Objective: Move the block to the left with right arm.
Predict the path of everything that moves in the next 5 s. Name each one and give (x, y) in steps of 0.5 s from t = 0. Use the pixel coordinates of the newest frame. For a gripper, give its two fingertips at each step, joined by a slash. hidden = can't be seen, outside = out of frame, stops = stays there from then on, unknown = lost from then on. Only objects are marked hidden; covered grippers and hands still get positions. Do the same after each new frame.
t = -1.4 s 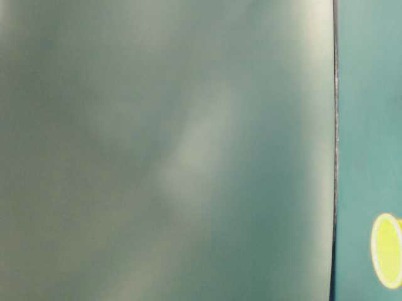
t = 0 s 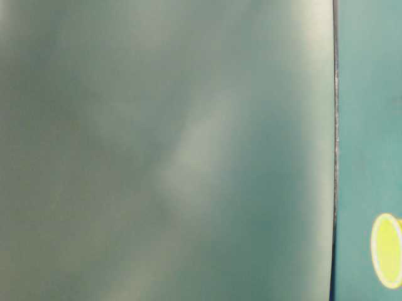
orange block: hidden hidden hidden hidden hidden (379, 117) (334, 171) (295, 255) (279, 299) hidden hidden
robot gripper: outside (366, 24)/(349, 40) (401, 45)/(398, 65) outside outside (388, 113)/(382, 116) (341, 167)/(337, 169) (306, 238)/(301, 239) outside outside outside

